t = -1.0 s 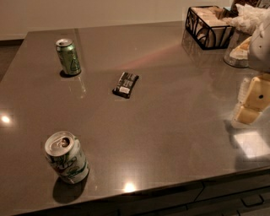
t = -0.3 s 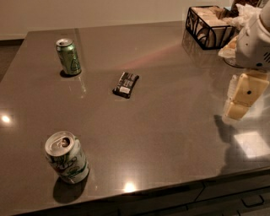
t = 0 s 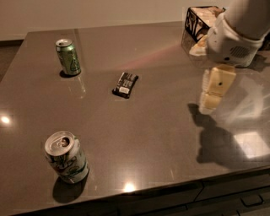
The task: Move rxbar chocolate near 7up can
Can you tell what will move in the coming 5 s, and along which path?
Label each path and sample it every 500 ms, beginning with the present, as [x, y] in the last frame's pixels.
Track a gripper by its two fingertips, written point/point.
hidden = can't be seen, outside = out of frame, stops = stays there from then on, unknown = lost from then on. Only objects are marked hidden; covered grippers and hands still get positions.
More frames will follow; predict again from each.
robot gripper: [190, 52]/[205, 112] [158, 53]/[181, 105] [133, 54]/[162, 97] [124, 55]/[155, 94] [117, 59]/[151, 94] [111, 65]/[148, 97] [106, 71]/[144, 99] [110, 77]/[138, 98] [117, 86]/[135, 97] [117, 84]/[130, 94] [116, 86]/[129, 96]

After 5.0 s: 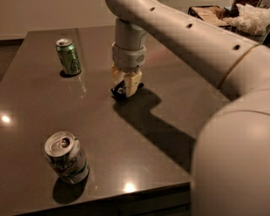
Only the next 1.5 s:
black rxbar chocolate bar: [126, 89] [128, 103] [126, 121] [115, 142]
robot gripper: [116, 86]/[129, 96] [115, 99]/[131, 112] [111, 116]/[129, 131] [100, 137]/[119, 153]

